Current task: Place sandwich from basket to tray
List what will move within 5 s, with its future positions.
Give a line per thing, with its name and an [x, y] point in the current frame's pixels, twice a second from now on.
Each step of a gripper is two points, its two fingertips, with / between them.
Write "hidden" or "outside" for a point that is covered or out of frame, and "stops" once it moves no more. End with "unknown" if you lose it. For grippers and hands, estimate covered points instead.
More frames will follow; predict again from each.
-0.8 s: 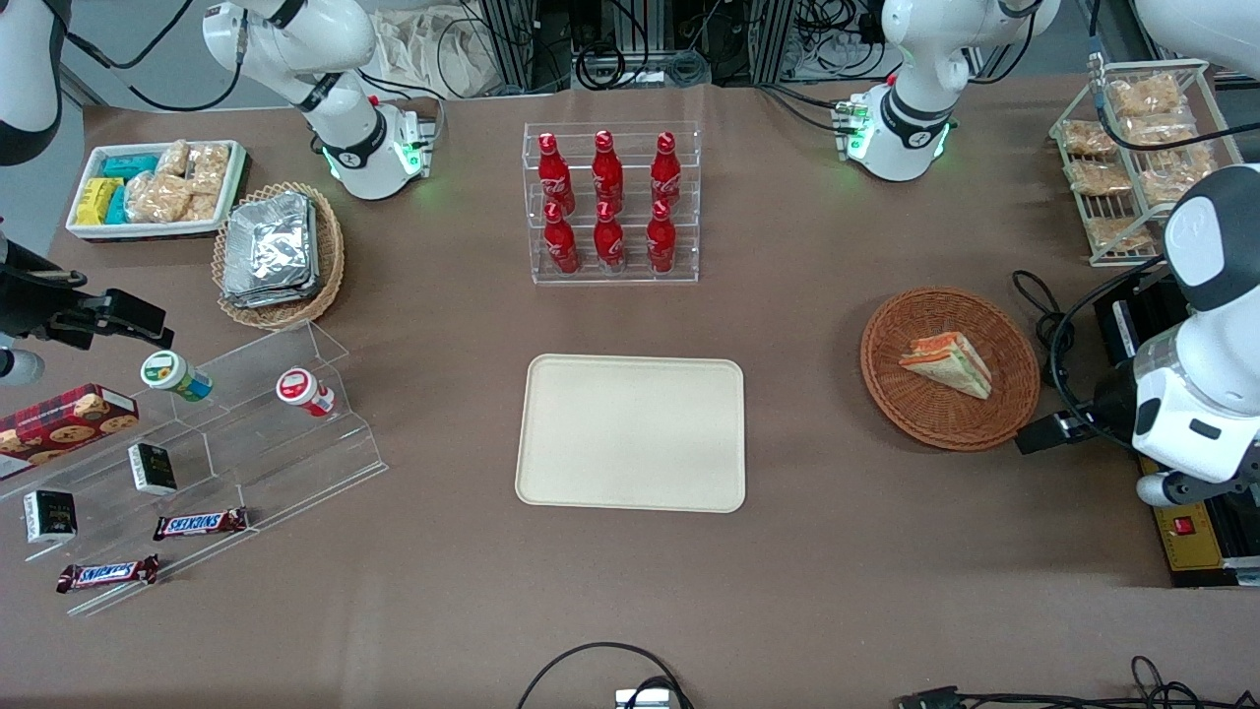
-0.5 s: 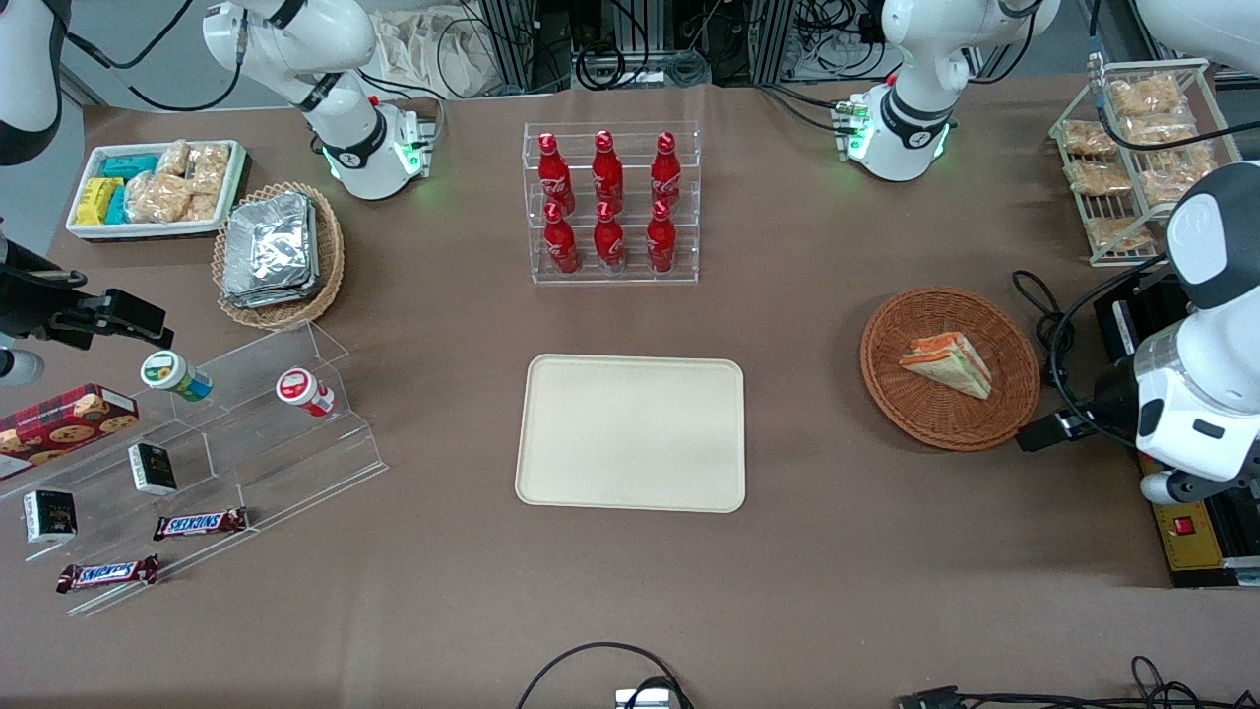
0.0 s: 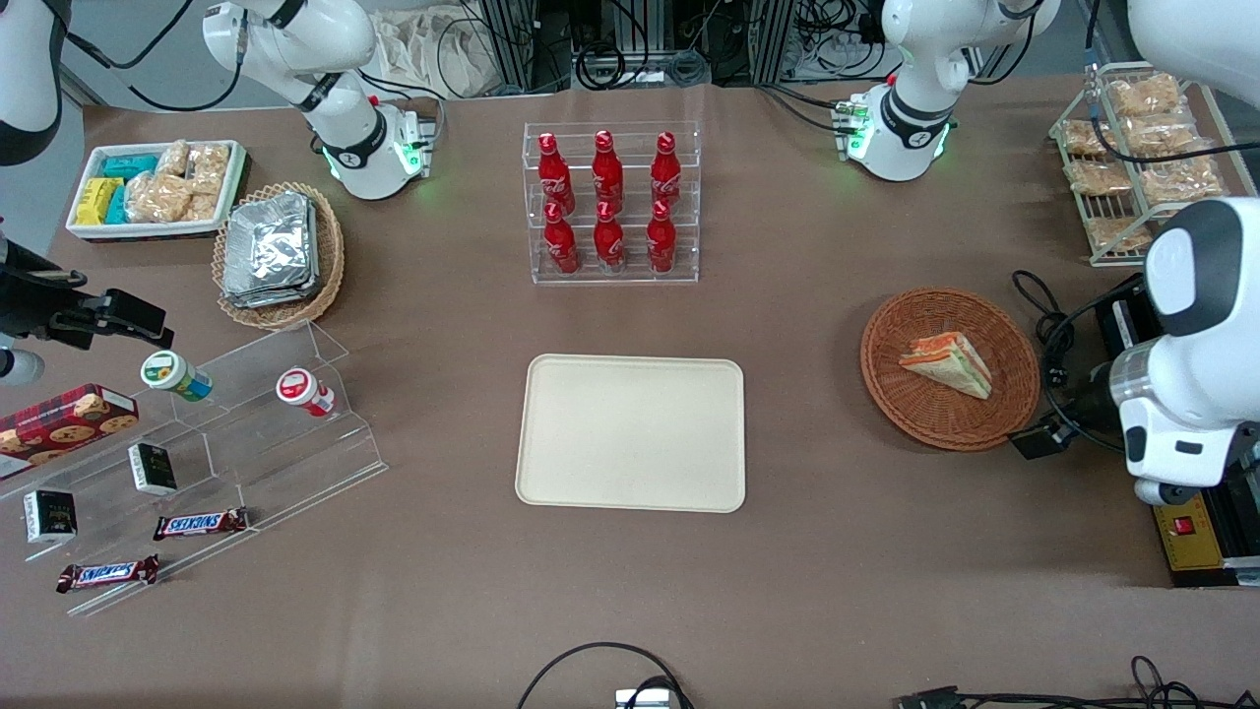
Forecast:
triangular sandwich: [949, 362] [949, 362] [949, 362] [949, 362] [942, 366] [934, 370] [926, 375] [867, 390] [791, 408] hidden hidden
gripper: [1014, 439]/[1063, 396] [986, 442]/[1003, 383] [953, 396]/[962, 342] [940, 375]/[950, 323] [952, 370]/[964, 322] [956, 376]/[959, 355] [952, 381]/[954, 368] [903, 385]/[908, 376] [807, 401]/[815, 396] [734, 404]/[743, 402] [720, 419]/[729, 419]

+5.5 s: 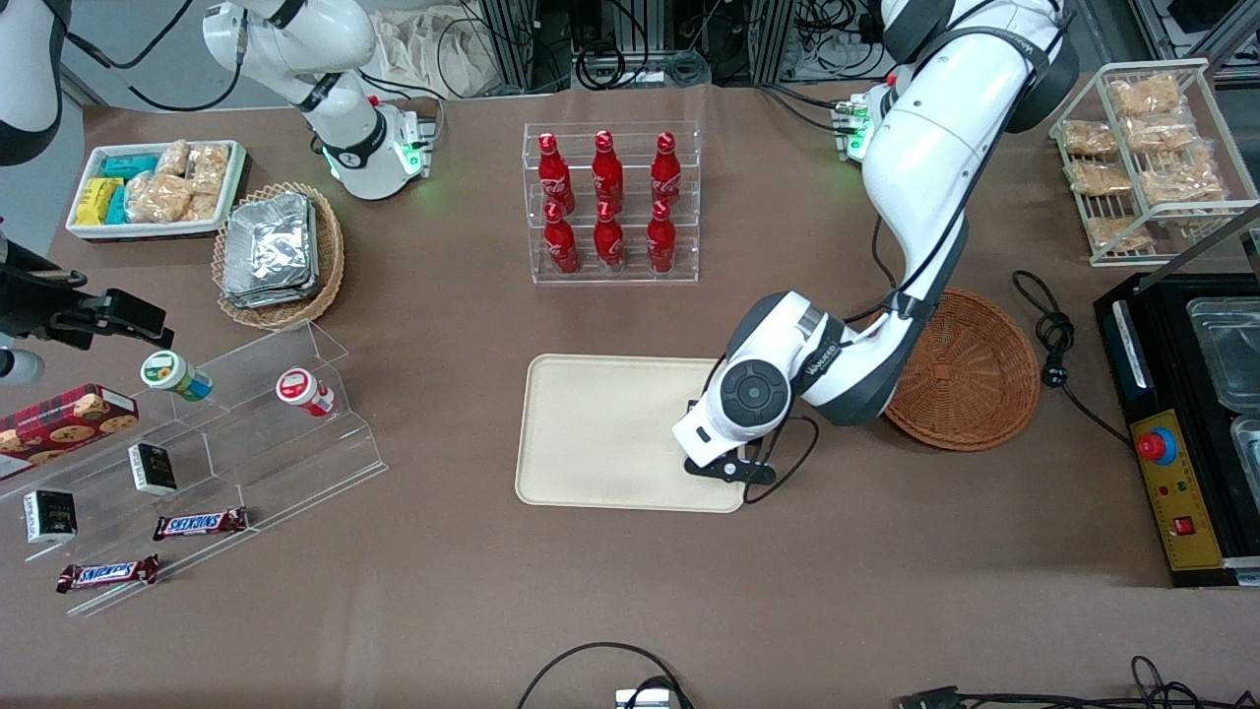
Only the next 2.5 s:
gripper: [724, 420]/[732, 421] [710, 432]/[717, 433] [691, 432]/[721, 432] [712, 417]/[768, 415] [822, 391]/[885, 387] [912, 385]/[977, 374]

